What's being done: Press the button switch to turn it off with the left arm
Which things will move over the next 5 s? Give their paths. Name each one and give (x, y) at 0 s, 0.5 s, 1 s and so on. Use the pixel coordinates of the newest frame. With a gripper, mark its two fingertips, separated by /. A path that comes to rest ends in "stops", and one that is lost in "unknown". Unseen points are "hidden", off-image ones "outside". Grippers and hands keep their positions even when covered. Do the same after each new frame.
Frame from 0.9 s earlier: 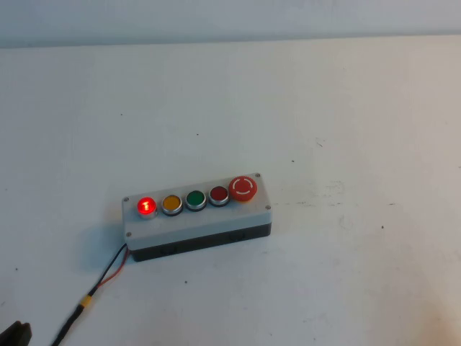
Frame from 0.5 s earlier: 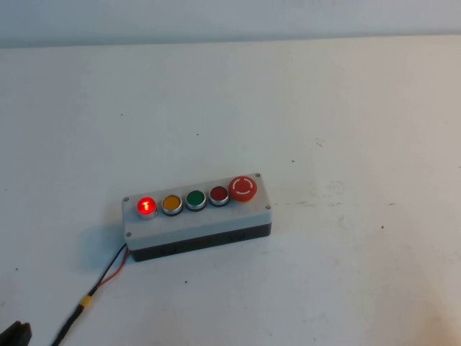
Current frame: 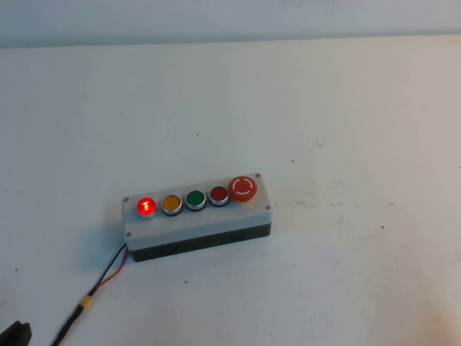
robot's left gripper: (25, 333)/(25, 333) (25, 328)/(25, 328) (12, 292)/(12, 292) (45, 272)/(45, 272) (136, 211)/(136, 211) (149, 198)/(149, 198) (149, 202)/(149, 202) (149, 203)/(149, 203) (147, 180)/(147, 180) (76, 176)/(76, 176) (61, 256)/(61, 256)

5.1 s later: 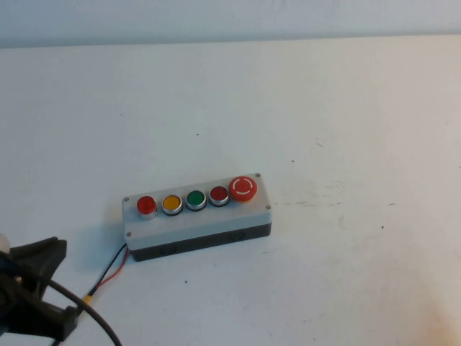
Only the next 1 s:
robot's left gripper: (61, 252)/(61, 252) outside (7, 331)/(7, 331)

